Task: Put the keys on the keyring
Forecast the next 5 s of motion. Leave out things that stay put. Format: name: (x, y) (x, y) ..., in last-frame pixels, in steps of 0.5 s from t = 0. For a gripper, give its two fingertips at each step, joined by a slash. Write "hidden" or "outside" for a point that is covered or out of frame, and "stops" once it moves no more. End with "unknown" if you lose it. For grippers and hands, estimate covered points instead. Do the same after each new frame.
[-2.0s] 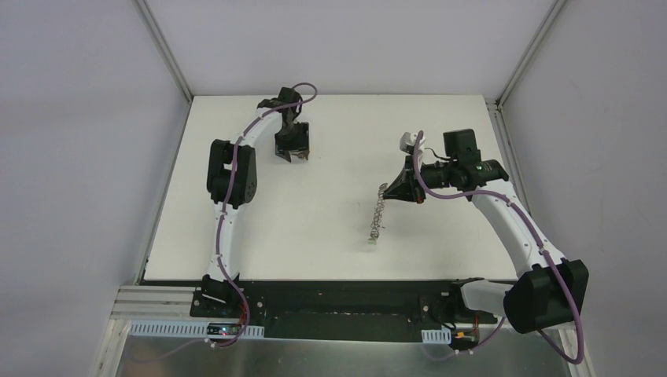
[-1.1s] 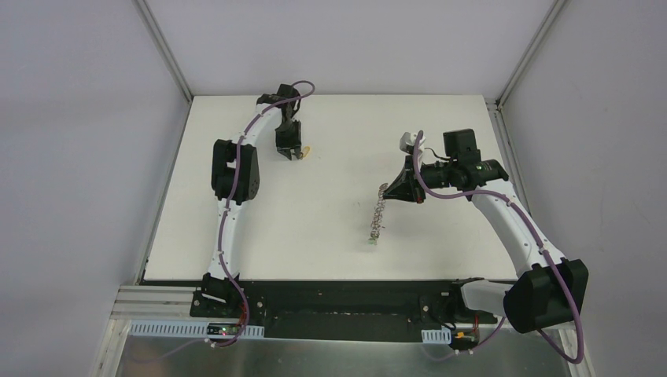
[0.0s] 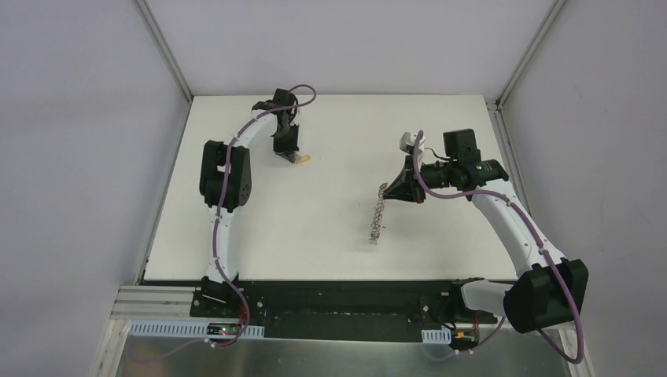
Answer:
key with yellow tag: (303, 159) (302, 163) (310, 184) (316, 194) (320, 204) stops
robot's left gripper: (293, 160)/(294, 160) (299, 157)/(300, 157) (312, 180)/(313, 180) (321, 188)/(322, 189) (321, 196)/(324, 198) (322, 197)/(327, 201) (324, 196)/(330, 202) (323, 191)/(329, 197) stops

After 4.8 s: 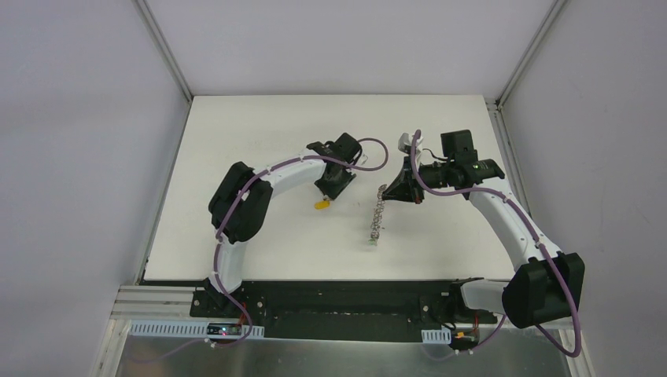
large keyring with wire loops: (378, 212) (378, 213) (378, 213) (378, 213) (378, 213) (378, 213) (378, 213) (378, 213) (378, 213) (376, 213) (358, 221)
key with green tag: (372, 243) (372, 244) (372, 244) (372, 244) (372, 244) (372, 244) (372, 244) (372, 244) (372, 244) (370, 243) (352, 250)
robot's right gripper: (383, 196)/(383, 196) (383, 197)/(383, 197) (383, 197)/(383, 197) (383, 197)/(383, 197) (383, 197)/(383, 197) (383, 197)/(383, 197) (383, 197)/(383, 197) (383, 197)/(383, 197) (383, 197)/(383, 197) (382, 195)/(382, 195) (363, 204)/(363, 204)

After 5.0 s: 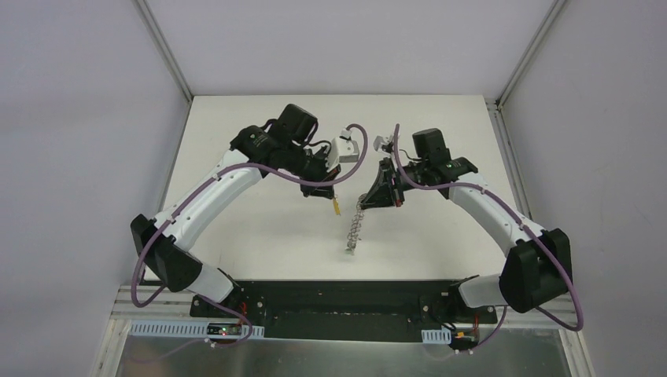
key with yellow tag: (337, 205) (337, 209) (340, 212) (344, 216) (340, 219) (344, 219) (345, 216) hidden hidden (339, 213) (343, 207)
key with green tag: (350, 251) (342, 258) (341, 259) (350, 262) (353, 257) (352, 259) (353, 261) (350, 258) (353, 253) (367, 241) (362, 246)
robot's left gripper: (335, 195)/(335, 196) (334, 202)/(334, 203) (340, 205)/(340, 206) (344, 209)/(344, 211) (344, 209)/(344, 211) (345, 211)/(345, 212) (345, 211)/(345, 212) (343, 213)/(343, 214) (342, 213)/(342, 214) (341, 208)/(341, 209) (342, 202)/(342, 204)
robot's right gripper: (361, 205)/(361, 205) (354, 214)/(354, 214) (354, 212)/(354, 212) (351, 211)/(351, 211) (350, 211)/(350, 211) (350, 212)/(350, 212) (350, 211)/(350, 211) (349, 210)/(349, 210) (347, 207)/(347, 207) (346, 202)/(346, 202) (346, 196)/(346, 196)

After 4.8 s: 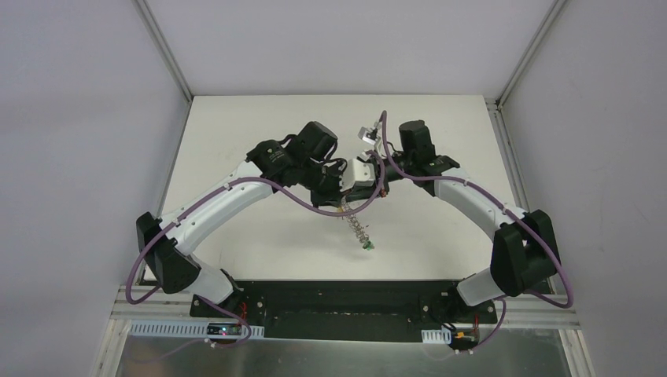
key with green tag: (368, 246) (350, 246) (345, 245) (353, 243) (354, 241) (345, 241) (346, 242) (347, 243) (349, 242) (351, 241) (344, 242)
robot's left gripper: (342, 204)/(342, 205) (344, 193)/(345, 200) (343, 184)/(347, 193) (352, 191)/(354, 198) stops

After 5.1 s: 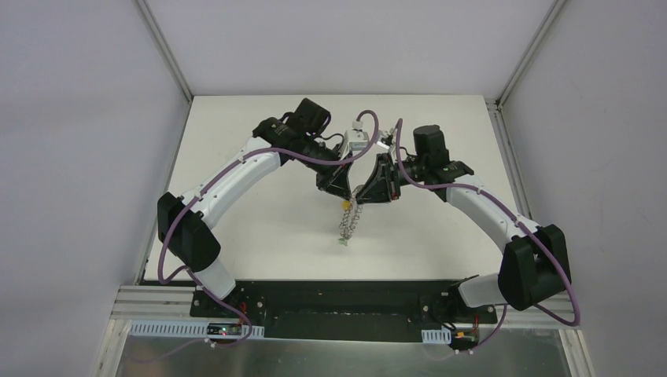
large keyring with wire loops: (352, 213) (354, 216) (354, 216) (354, 216) (354, 215) (353, 209) (352, 205) (354, 201) (353, 200) (354, 203) (356, 206)
key with green tag: (343, 242) (355, 245) (354, 245) (350, 245) (346, 244) (348, 238) (352, 233) (355, 230) (347, 227) (348, 230) (355, 235)
robot's left gripper: (352, 195)/(352, 196) (352, 198)/(352, 199) (353, 198)/(353, 198) (353, 198)/(353, 199) (350, 189)/(351, 197) (347, 179)/(348, 194) (350, 186)/(350, 190) (350, 188)/(350, 189) (350, 184)/(351, 191) (347, 179)/(350, 192) (355, 187)/(355, 199)
robot's right gripper: (357, 200)/(356, 198) (354, 194)/(353, 191) (353, 197)/(353, 194) (352, 198)/(352, 198) (355, 191)/(355, 191) (355, 186)/(355, 186) (354, 184)/(354, 184) (353, 180)/(353, 180) (353, 178)/(353, 178) (356, 185)/(356, 185) (357, 187)/(357, 187)

